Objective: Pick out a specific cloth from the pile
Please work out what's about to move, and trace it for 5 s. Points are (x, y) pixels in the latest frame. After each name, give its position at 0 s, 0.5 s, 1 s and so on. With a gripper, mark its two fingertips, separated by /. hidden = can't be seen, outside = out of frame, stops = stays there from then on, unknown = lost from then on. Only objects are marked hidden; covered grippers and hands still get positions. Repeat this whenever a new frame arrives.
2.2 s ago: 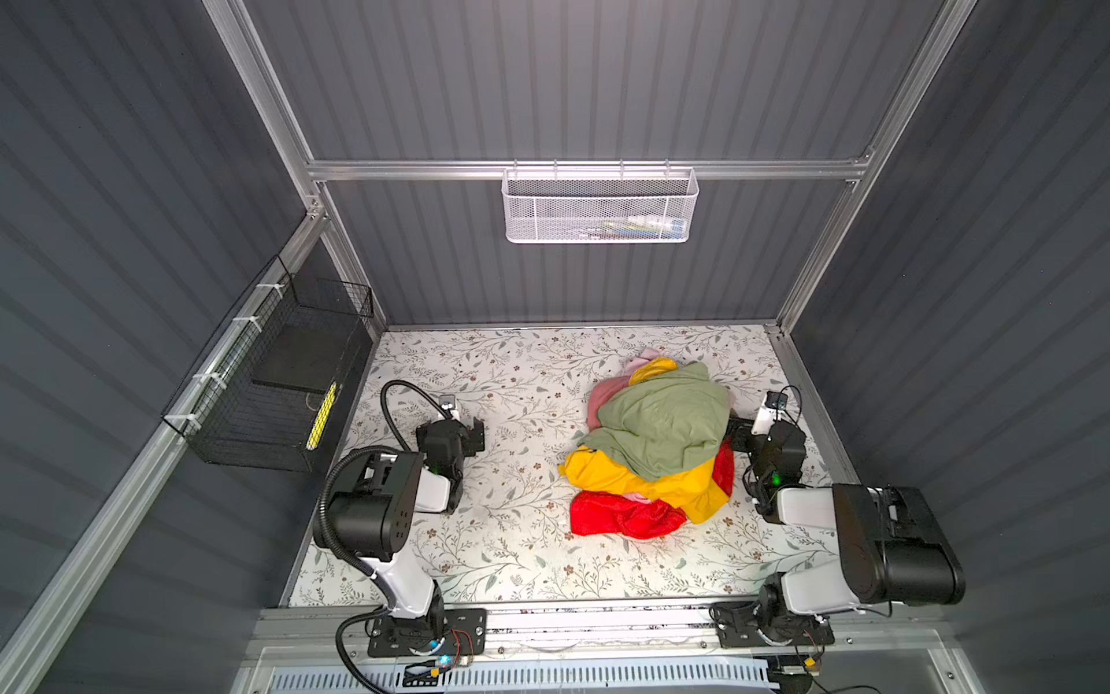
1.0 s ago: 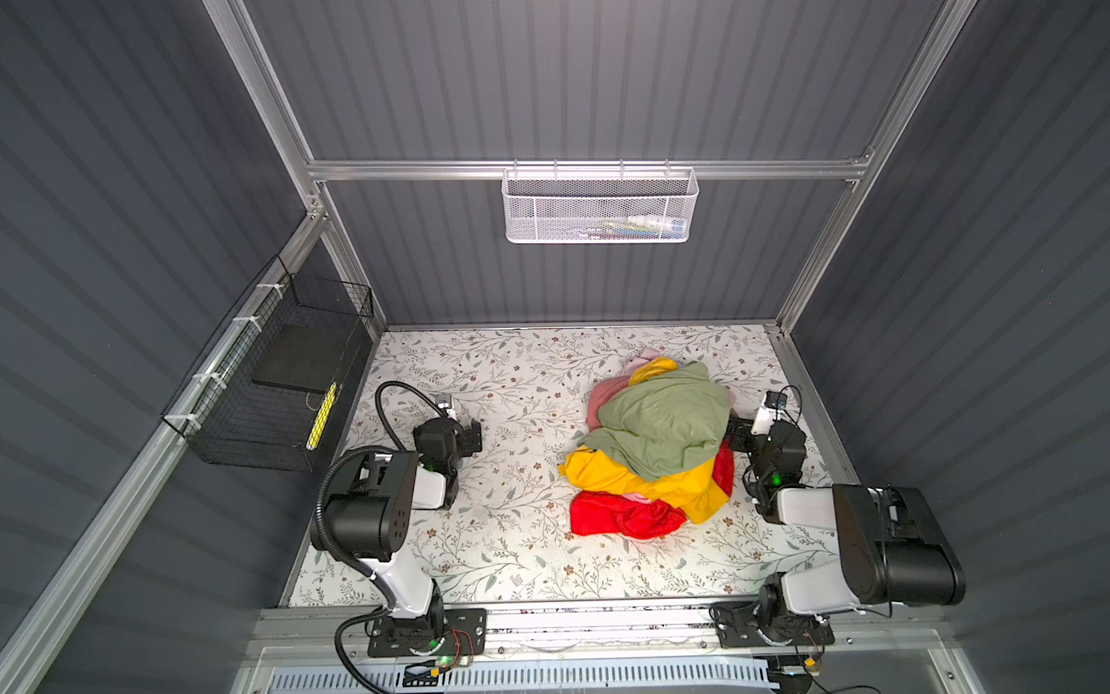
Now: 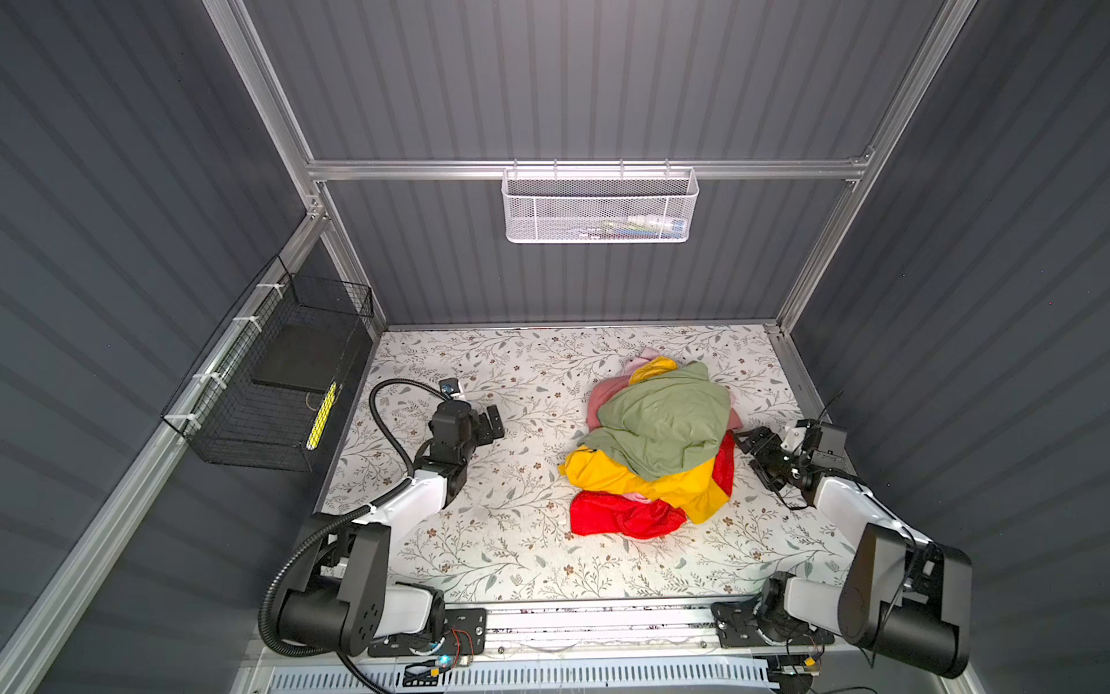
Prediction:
red cloth: (656, 496) (656, 496) (658, 494) (675, 485) (702, 468) (714, 451) (716, 452) (711, 465) (707, 466) (703, 467) (698, 457)
robot's left gripper: (455, 417)/(496, 408) (453, 420)/(494, 411) (453, 423)/(494, 413) (459, 427)/(500, 418) (474, 430)/(514, 424) (494, 430)/(534, 428) (495, 431)/(536, 429) (518, 427)/(559, 431) (542, 414)/(583, 423) (534, 424)/(575, 432) (533, 425)/(575, 433)
robot's right gripper: (737, 435)/(752, 458) (722, 444)/(735, 463) (732, 446)/(733, 447) (744, 419)/(744, 419) (749, 374)/(749, 374) (744, 341)/(744, 341) (659, 351)/(659, 351) (619, 377)/(619, 376) (599, 392)/(599, 392) (604, 407)/(636, 395) (678, 395)/(721, 393)

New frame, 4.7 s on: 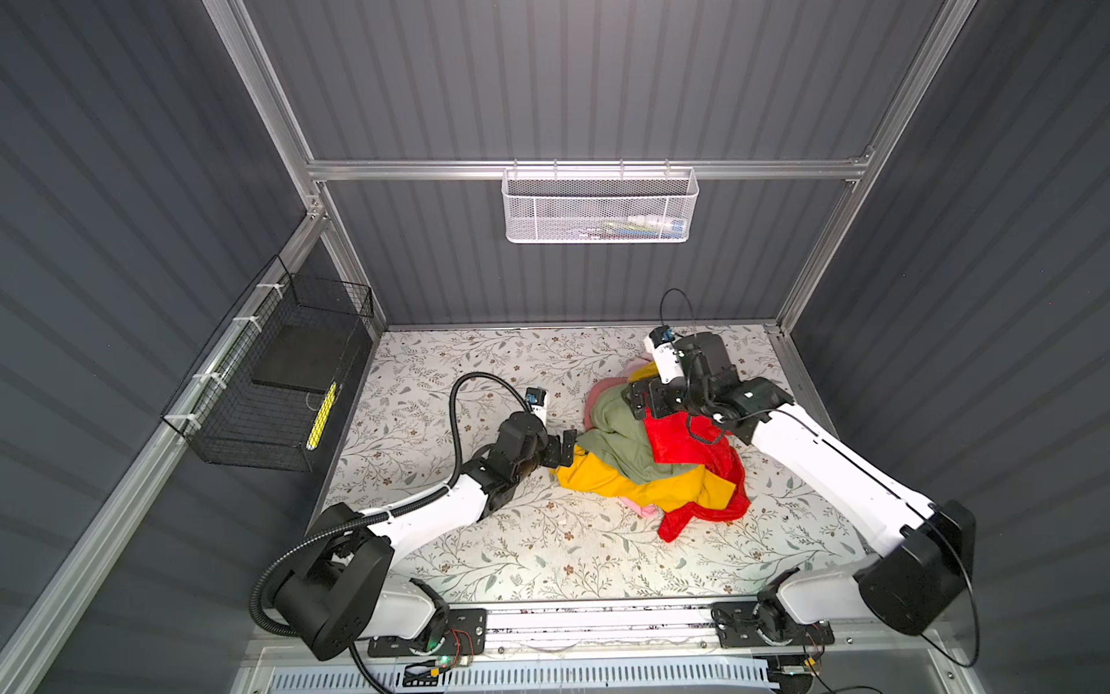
red cloth: (702, 467) (695, 451) (692, 444) (692, 444) (692, 444) (700, 439) (729, 418) (741, 392) (685, 406) (684, 411) (688, 419)
robot's left gripper: (534, 425)/(575, 433) (530, 425)/(572, 432) (524, 427)/(566, 433) (522, 428)/(564, 434) (522, 429)/(564, 434) (522, 429)/(564, 434) (527, 433)/(568, 439) (546, 418)/(587, 427) (576, 347)/(620, 367) (633, 336)/(667, 365) (687, 336)/(706, 360)
robot's right gripper: (622, 391)/(660, 379) (719, 412)/(762, 421) (728, 451)/(754, 472) (730, 462)/(745, 475) (737, 466)/(738, 466) (751, 423)/(751, 423) (789, 346)/(790, 346) (765, 296)/(765, 296) (658, 293)/(658, 293) (653, 305)/(653, 305) (671, 326)/(671, 326)

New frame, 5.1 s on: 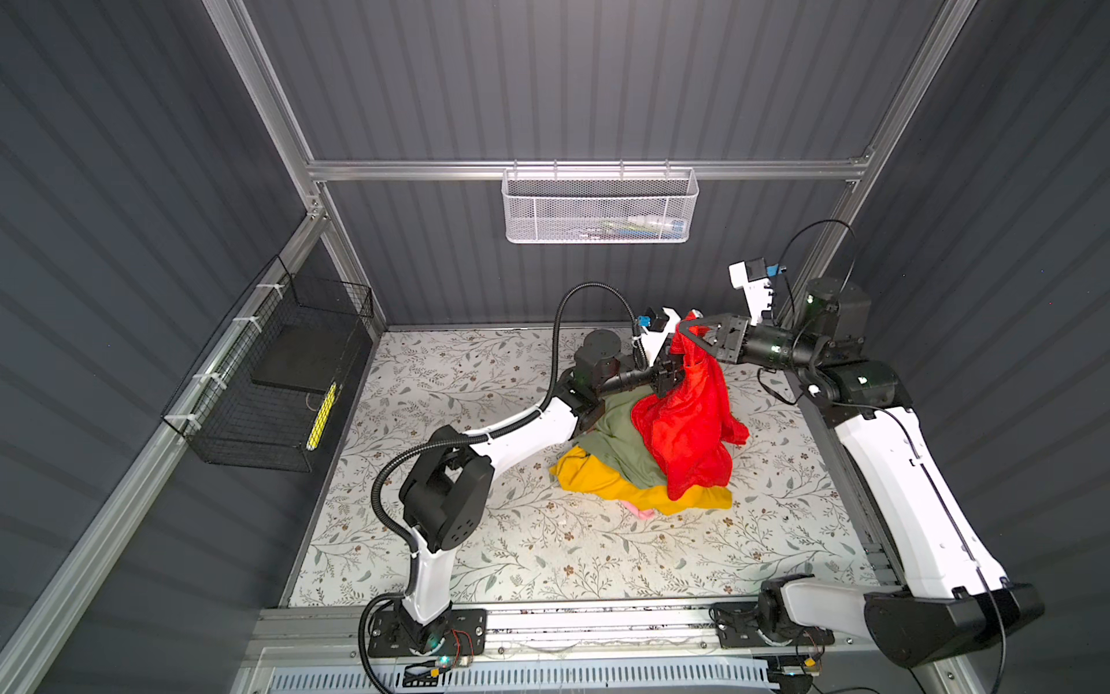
red cloth: (690, 422) (685, 409) (659, 356) (590, 326) (458, 338) (475, 382) (459, 389) (467, 408) (469, 411) (470, 420) (468, 422)
robot's left gripper: (694, 343)/(703, 354) (681, 324)/(683, 325) (666, 273)/(668, 274) (543, 241)/(545, 242) (471, 259)/(473, 259) (441, 302)/(444, 303) (438, 325)/(440, 325) (442, 361)/(444, 361) (454, 393)/(456, 393) (454, 421)/(455, 420) (457, 431)/(462, 428)
robot's right gripper: (678, 326)/(679, 326) (699, 341)/(729, 345) (714, 370)/(752, 377) (711, 372)/(747, 378) (703, 372)/(738, 378) (703, 372)/(737, 378) (702, 373)/(735, 378) (702, 373)/(735, 379) (701, 377)/(734, 383) stops

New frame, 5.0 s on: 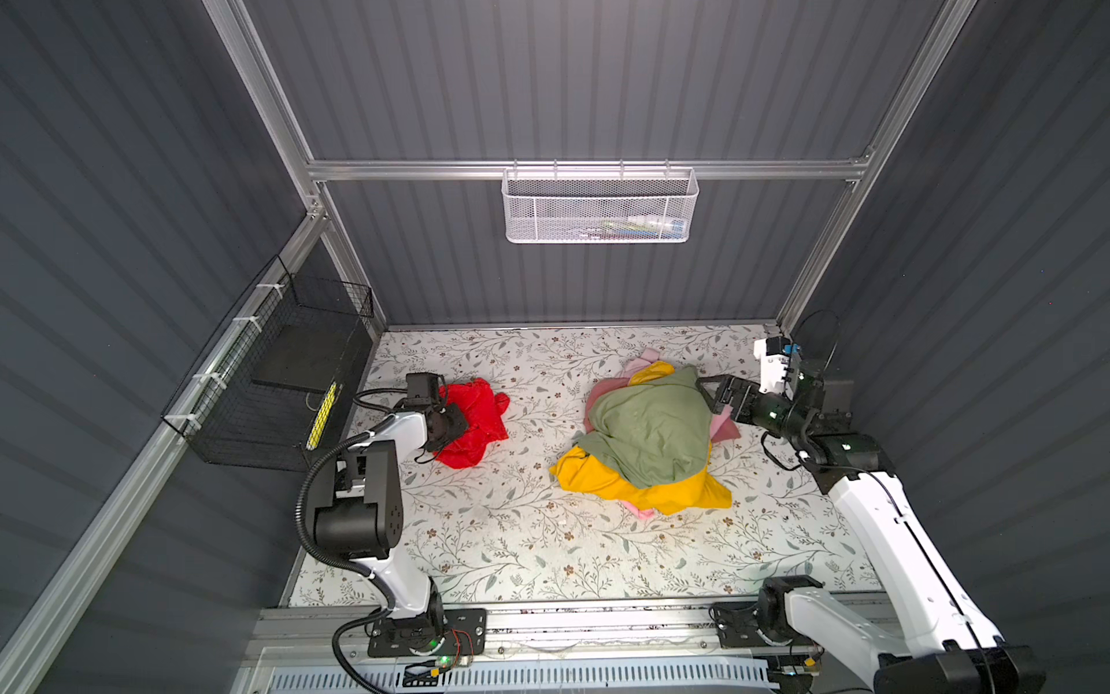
red cloth: (468, 422) (467, 420) (467, 420) (468, 420) (470, 416) (472, 408) (477, 394) stops
robot's left gripper: (457, 431)/(462, 428) (446, 434)/(469, 418) (428, 433)/(462, 409) (432, 455)/(460, 424) (444, 445)/(467, 414) (447, 429)/(458, 417) (450, 407)/(453, 405) (448, 398)/(451, 396) (447, 397)/(452, 395) (435, 399)/(458, 389) (428, 403)/(460, 389)
robot's right gripper: (698, 380)/(730, 387) (697, 381)/(728, 387) (696, 382)/(728, 387) (697, 386)/(731, 390) (697, 390)/(731, 393) (696, 390)/(730, 395) (697, 389)/(733, 394) (703, 393)/(741, 397) (703, 393)/(741, 398) (711, 395)/(750, 400) (719, 400)/(760, 403)

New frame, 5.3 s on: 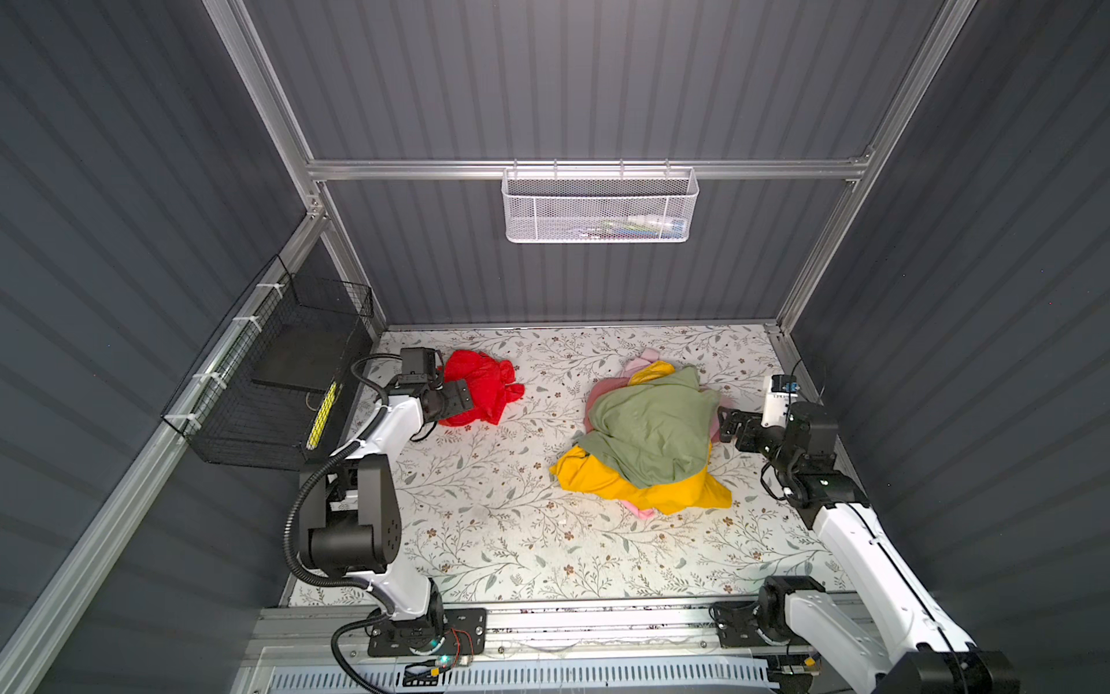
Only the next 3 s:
robot's left gripper: (430, 411)/(466, 398) (423, 419)/(464, 406) (400, 441)/(444, 429) (410, 429)/(452, 423) (424, 428)/(465, 422) stops

